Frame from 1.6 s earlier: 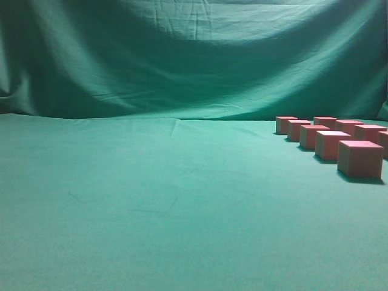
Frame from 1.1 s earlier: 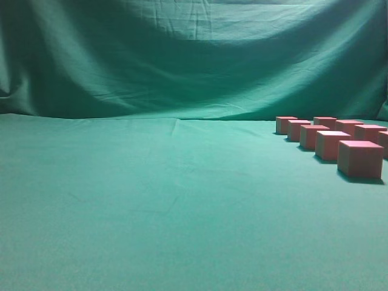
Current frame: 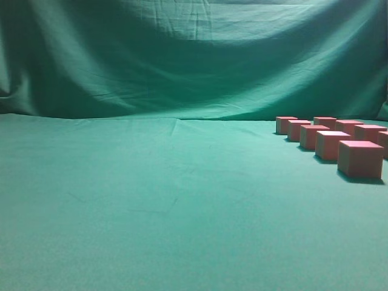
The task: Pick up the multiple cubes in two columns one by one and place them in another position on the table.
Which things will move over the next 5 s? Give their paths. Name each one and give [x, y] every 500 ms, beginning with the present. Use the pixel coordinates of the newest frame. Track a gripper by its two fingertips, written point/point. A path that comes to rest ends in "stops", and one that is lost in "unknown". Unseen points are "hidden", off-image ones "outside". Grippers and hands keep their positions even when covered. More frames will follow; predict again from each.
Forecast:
pink cube: [360, 159] [360, 159] [360, 159] [360, 159] [360, 159] [358, 156] [340, 128] [275, 51] [245, 86] [238, 132] [238, 139]
black gripper: outside outside outside outside [322, 115]/[384, 116] [328, 140]/[380, 138] [316, 134]/[358, 129] [255, 54]/[288, 48] [230, 92]/[253, 87] [225, 139]/[245, 134] [224, 145]/[244, 141]

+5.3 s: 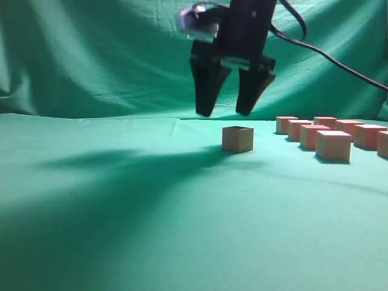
black gripper: [204, 115]/[244, 114] [211, 4]/[245, 13] outside outside outside outside outside outside outside [184, 137]/[193, 133] [190, 141]/[200, 137]

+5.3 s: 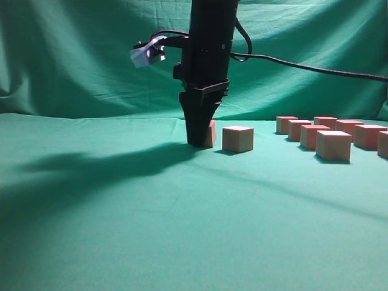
pink cube: [333, 145] [333, 145] [333, 145] [333, 145] [333, 145] [333, 145] [316, 117] [286, 65] [235, 89] [184, 116] [161, 130]
black gripper: [195, 145]/[205, 141] [189, 113]/[208, 110] [187, 19]/[223, 21] outside outside [304, 151]/[355, 150] [291, 123]/[335, 121] [268, 74]/[298, 68] [220, 98]/[248, 93] [170, 124]/[197, 121] [143, 123]/[172, 121]

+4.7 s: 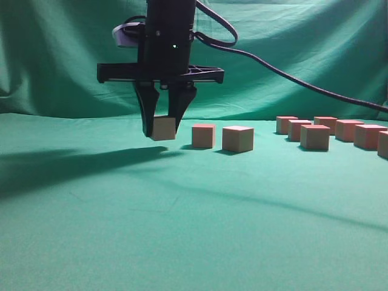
pink cube: [162, 128] [161, 131] [160, 135] stops
pink cube: [386, 145] [386, 145] [386, 145] [386, 145] [386, 145] [386, 145] [386, 145] hidden [349, 83] [203, 43] [137, 104]
black gripper: [148, 136]/[175, 133] [139, 113]/[169, 111] [130, 90]/[163, 90] [131, 50]/[165, 50] outside outside [382, 129]/[387, 129] [383, 149]/[387, 146] [344, 107]/[371, 104] [184, 49]/[218, 55] [119, 111]/[152, 118]

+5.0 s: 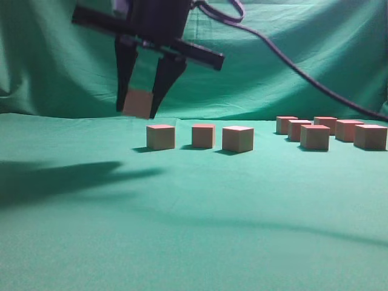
pink cube: [137, 104] [141, 136] [137, 132] [136, 138] [136, 143] stops
black gripper: [119, 111]/[152, 118] [124, 144]/[156, 148] [118, 136]/[152, 141] [110, 123]/[161, 129] [101, 87]/[163, 99] outside outside outside [299, 71]/[353, 73] [285, 126]/[333, 125] [298, 136]/[329, 131]

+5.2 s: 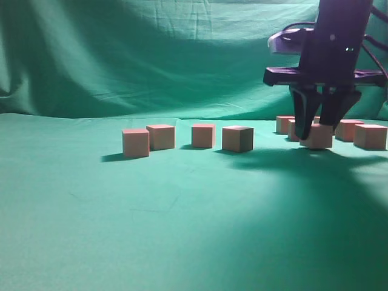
pink cube: [316, 136] [251, 57] [172, 118] [158, 143] [151, 150] stops
pink cube: [370, 137] [370, 137] [370, 137] [370, 137] [370, 137] [370, 137] [370, 137] [370, 137] [370, 137] [370, 131] [369, 116]
black gripper: [302, 139]/[328, 133] [234, 60]/[264, 55] [155, 123]/[182, 116] [142, 148]/[170, 140] [131, 153]/[166, 145] [113, 86]/[175, 87] outside [332, 23]/[381, 21] [350, 93]/[387, 93] [346, 128]/[386, 127] [355, 117]/[382, 114]

